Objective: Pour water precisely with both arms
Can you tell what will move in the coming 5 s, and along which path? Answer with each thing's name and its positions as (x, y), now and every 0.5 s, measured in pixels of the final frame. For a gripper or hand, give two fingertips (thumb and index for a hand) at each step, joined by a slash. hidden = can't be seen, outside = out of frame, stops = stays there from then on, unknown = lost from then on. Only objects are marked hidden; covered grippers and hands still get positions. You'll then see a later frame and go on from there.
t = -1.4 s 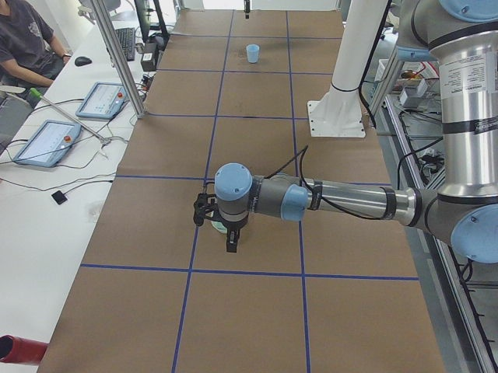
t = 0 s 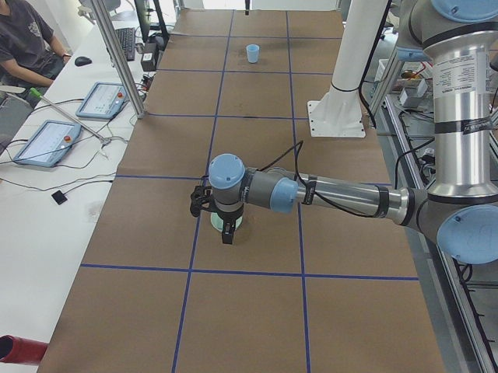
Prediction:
light green bowl: (226, 220) (226, 220) (226, 220) (226, 220) (226, 220) (226, 220) hidden hidden hidden (234, 107) (234, 109)
robot's left gripper: (229, 239)/(233, 214) (230, 239)/(235, 214) (231, 237)/(236, 213) (230, 233)/(235, 210) (229, 237)/(233, 215) (226, 240)/(230, 220) (228, 237)/(230, 225) (221, 212)/(221, 212) (223, 152)/(223, 151) (235, 117)/(235, 117) (236, 117)/(236, 116)

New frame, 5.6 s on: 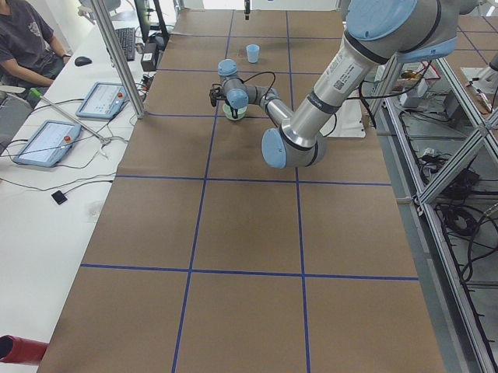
robot's left gripper: (236, 118)/(236, 118) (235, 119)/(235, 118) (234, 119)/(234, 119) (233, 121)/(232, 114) (235, 129)/(234, 114) (237, 132)/(235, 116) (237, 133)/(235, 117) stops
robot's right gripper: (248, 19)/(247, 14) (248, 20)/(247, 14) (248, 20)/(247, 14) (248, 20)/(247, 15) (249, 26)/(246, 20) (252, 38)/(248, 33) (257, 40)/(251, 35) (260, 45)/(253, 40) (262, 50)/(254, 44) (262, 52)/(254, 46) (259, 54)/(252, 48)

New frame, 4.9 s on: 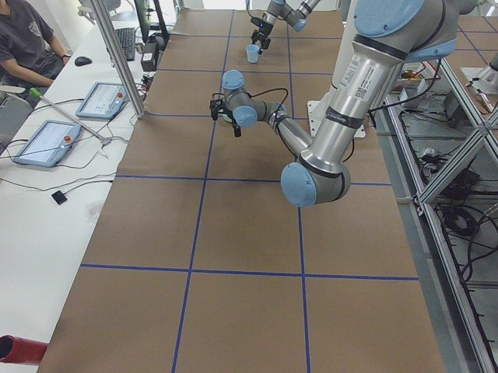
light blue cup: (253, 54) (253, 54) (252, 54) (250, 54) (247, 56) (241, 62) (234, 69) (231, 76) (230, 81) stops
robot's left gripper: (237, 136)/(236, 120) (237, 137)/(235, 121) (237, 136)/(235, 120) (237, 136)/(235, 120) (236, 135)/(234, 119) (234, 137)/(232, 121) (232, 142)/(230, 126) (229, 146)/(226, 130) (229, 149)/(226, 132) (227, 155)/(224, 139) (225, 160)/(222, 143)
robot's right gripper: (260, 54)/(252, 48) (257, 57)/(250, 51) (256, 57)/(249, 52) (255, 57)/(250, 52) (252, 57)/(246, 53) (242, 63)/(237, 58) (236, 72)/(230, 66) (234, 79)/(229, 73) (233, 86)/(229, 80) (233, 95)/(227, 88) (233, 91)/(225, 83)

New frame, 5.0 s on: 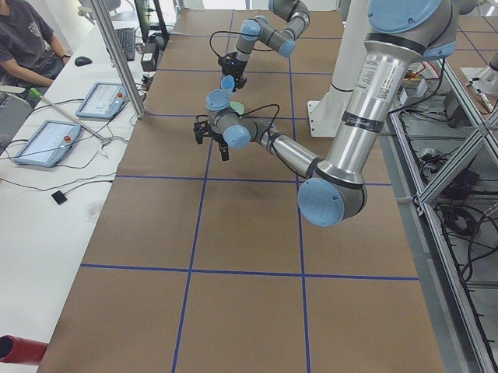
light blue cup: (228, 84) (229, 82) (229, 83) (229, 85) (228, 87) (228, 86) (228, 83) (228, 82) (231, 82) (234, 81) (235, 72)
hand on the right: (67, 61)/(71, 61) (67, 61)/(71, 61) (67, 61)/(71, 62) (66, 61)/(70, 62) (66, 61)/(70, 63) (61, 66)/(64, 69) (38, 65)/(38, 70) (20, 62)/(15, 68) (20, 63)/(15, 69) (22, 62)/(18, 68) (39, 55)/(39, 60)
robot's left gripper: (225, 160)/(222, 143) (225, 162)/(223, 145) (226, 165)/(223, 148) (225, 167)/(223, 150) (224, 174)/(223, 156) stops
robot's right gripper: (233, 91)/(225, 83) (234, 86)/(225, 78) (234, 87)/(223, 81) (233, 90)/(222, 85) (232, 89)/(221, 85) (231, 86)/(220, 83) (231, 84)/(221, 81) (230, 81)/(220, 79) (231, 82)/(221, 79) (237, 85)/(227, 77) (238, 83)/(232, 73)

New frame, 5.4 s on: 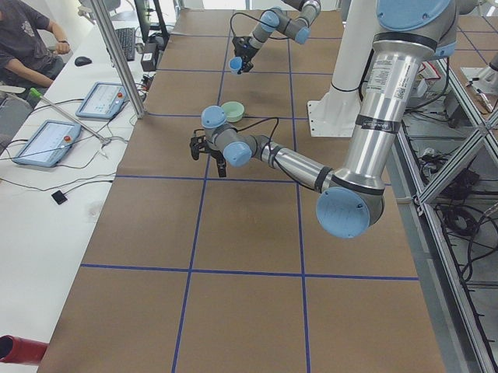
light blue cup: (237, 64) (236, 55) (239, 51) (243, 49) (247, 47) (247, 47) (249, 49) stops
hand on the right: (54, 48)/(57, 53) (98, 33)/(108, 30) stops
robot's left gripper: (223, 176)/(222, 158) (223, 175)/(222, 157) (223, 173)/(222, 155) (223, 172)/(222, 154) (223, 171)/(222, 153) (223, 172)/(222, 153) (224, 172)/(223, 154) (224, 172)/(223, 154) (224, 171)/(223, 152) (224, 170)/(223, 151) (226, 158)/(224, 140)
robot's right gripper: (238, 71)/(234, 61) (238, 59)/(236, 51) (242, 52)/(241, 45) (247, 50)/(247, 44) (247, 49)/(248, 44) (248, 52)/(249, 47) (249, 54)/(250, 49) (250, 54)/(251, 48) (251, 52)/(252, 45) (250, 40)/(251, 34) (248, 26)/(248, 20)

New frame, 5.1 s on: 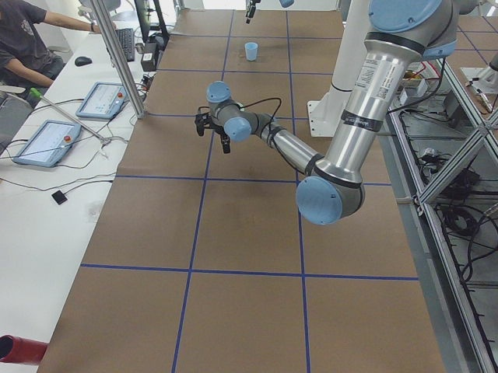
light green bowl: (233, 112) (233, 112) (233, 112) (231, 110) (230, 109) hidden hidden hidden hidden hidden (239, 221)
robot's left gripper: (227, 151)/(226, 134) (232, 127)/(231, 113) (236, 126)/(236, 113) (236, 123)/(235, 118) (231, 116)/(231, 116) (232, 149)/(232, 149) (230, 198)/(230, 197) (234, 224)/(234, 223) (237, 231)/(238, 229) (231, 231)/(235, 216) (220, 228)/(226, 206)
robot's right gripper: (248, 22)/(247, 16) (253, 11)/(250, 6) (255, 10)/(252, 4) (255, 10)/(252, 5) (255, 10)/(252, 5) (255, 10)/(252, 5) (255, 10)/(251, 4) (255, 10)/(251, 4) (255, 9)/(252, 4) (254, 9)/(251, 4) (251, 10)/(248, 4)

